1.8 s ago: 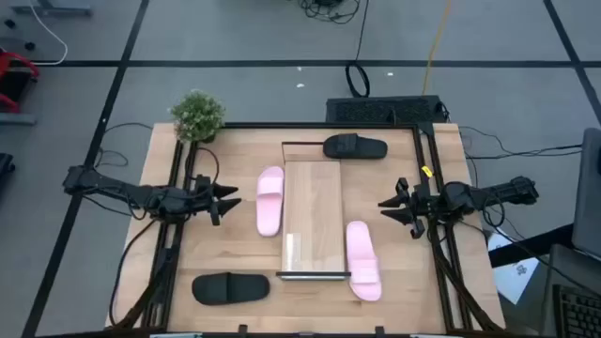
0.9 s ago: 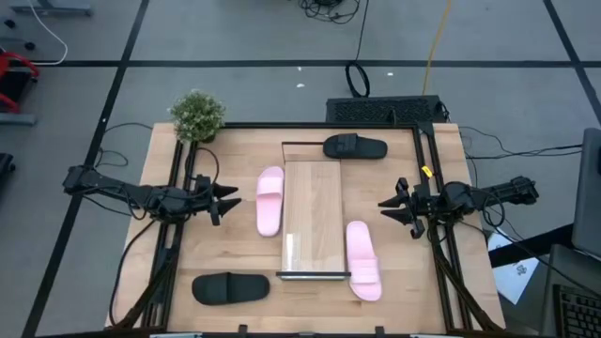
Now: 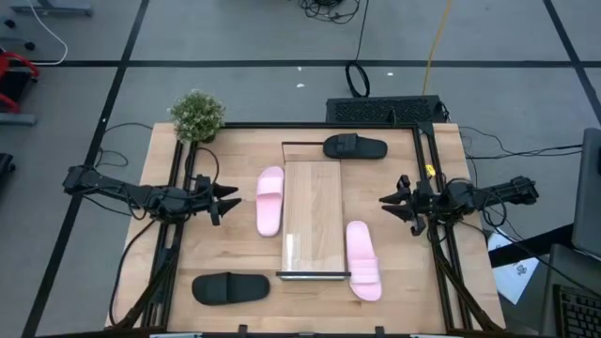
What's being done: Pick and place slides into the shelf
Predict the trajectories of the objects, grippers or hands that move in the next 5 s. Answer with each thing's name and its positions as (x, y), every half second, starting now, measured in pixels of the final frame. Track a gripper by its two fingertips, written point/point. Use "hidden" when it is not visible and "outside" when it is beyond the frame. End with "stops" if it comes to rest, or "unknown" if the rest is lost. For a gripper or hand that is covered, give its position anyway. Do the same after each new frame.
robot's left gripper: (238, 190)/(242, 200) (238, 189)/(242, 199) (229, 166)/(229, 175) (243, 175)/(241, 187) (245, 172)/(241, 183) (247, 165)/(248, 171) (254, 153)/(263, 164) (266, 161)/(273, 174) (263, 165)/(266, 177) (259, 151)/(262, 160) (261, 163)/(262, 170)
robot's right gripper: (381, 208)/(379, 202) (414, 151)/(413, 150) (441, 142)/(439, 139) (450, 134)/(449, 129) (445, 134)/(445, 128) (445, 132)/(446, 126) (444, 132)/(445, 126) (441, 133)/(443, 127) stops

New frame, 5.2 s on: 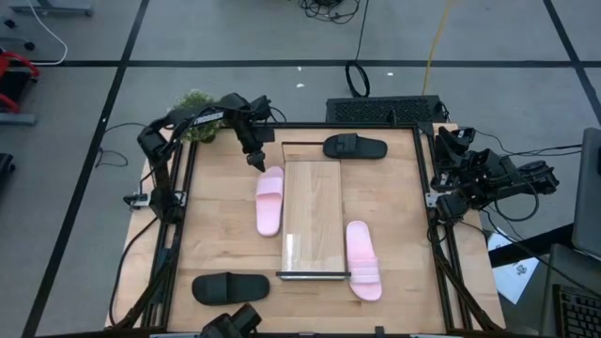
robot's left gripper: (262, 165)/(264, 172) (259, 165)/(260, 172) (258, 172)/(260, 179) (265, 176)/(265, 183) (268, 175)/(268, 183) (268, 176)/(268, 183) (268, 176)/(268, 184) (267, 180)/(268, 187) (269, 183)/(268, 189) stops

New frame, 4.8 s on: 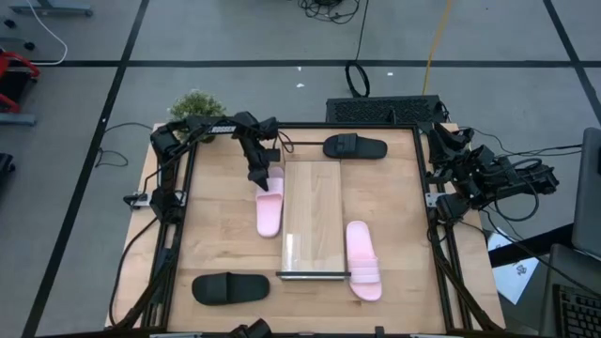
pink slide sandal: (269, 201) (269, 203) (267, 200) (256, 178) (245, 156) (256, 144) (282, 164) (299, 209) (309, 237) (309, 247) (313, 248)
robot's left gripper: (268, 185)/(267, 192) (267, 187)/(267, 190) (260, 187)/(260, 187) (254, 174)/(254, 174) (238, 150)/(238, 150) (242, 140)/(242, 140) (265, 162)/(265, 162) (291, 211)/(291, 211) (303, 240)/(303, 240) (302, 248)/(302, 248) (305, 246)/(305, 246)

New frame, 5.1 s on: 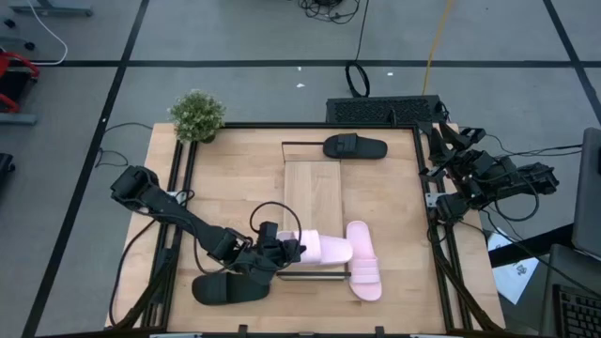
pink slide sandal: (314, 248) (319, 253) (316, 257) (315, 259) (315, 260) stops
robot's left gripper: (306, 248)/(306, 248) (308, 255)/(308, 255) (303, 259)/(303, 259) (300, 261)/(300, 261) (299, 266)/(300, 266) (298, 267)/(300, 267) (294, 267)/(301, 268) (290, 265)/(300, 266) (281, 252)/(293, 253) (275, 231)/(287, 233) (275, 230)/(286, 233)
robot's right gripper: (433, 127)/(439, 122) (435, 126)/(441, 121) (435, 125)/(441, 120) (435, 125)/(441, 120) (435, 125)/(441, 120) (435, 125)/(441, 120) (435, 125)/(441, 120) (434, 124)/(440, 119) (426, 124)/(432, 120) (387, 177)/(389, 170) (387, 238)/(384, 232)

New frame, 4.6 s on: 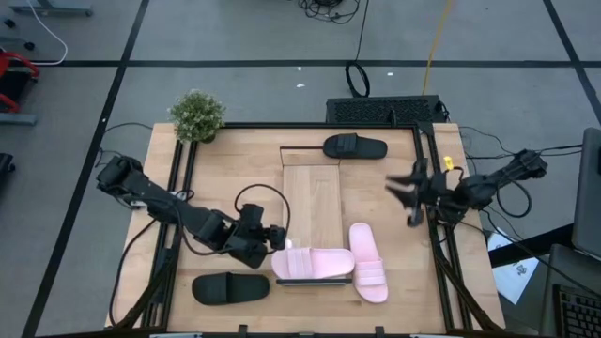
robot's right gripper: (385, 188)/(385, 181) (389, 241)/(386, 236) (391, 259)/(387, 253) (392, 267)/(385, 258) (384, 267)/(378, 258) (380, 268)/(374, 260) (380, 269)/(374, 262) (378, 271)/(372, 264) (374, 270)/(369, 263) stops

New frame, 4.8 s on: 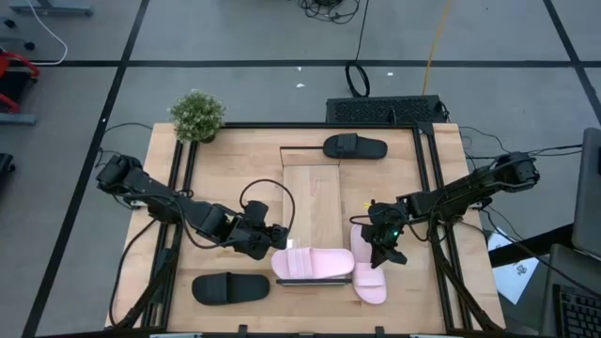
pink slide sandal: (367, 265) (371, 247) (375, 230) (379, 212) (343, 183) (319, 202) (316, 213) (314, 223) (305, 224) (307, 227) (307, 230)
robot's left gripper: (276, 230)/(287, 233) (276, 230)/(287, 233) (275, 230)/(286, 233) (274, 229)/(286, 233) (259, 197)/(271, 201) (248, 159)/(260, 165) (246, 151)/(257, 159) stops
robot's right gripper: (371, 268)/(370, 268) (379, 263)/(379, 263) (382, 241)/(382, 241) (378, 214)/(378, 214) (341, 181)/(341, 181) (320, 200)/(320, 200) (310, 216)/(310, 216) (309, 220)/(309, 220) (300, 220)/(300, 220) (302, 224)/(302, 224) (301, 227)/(301, 227)

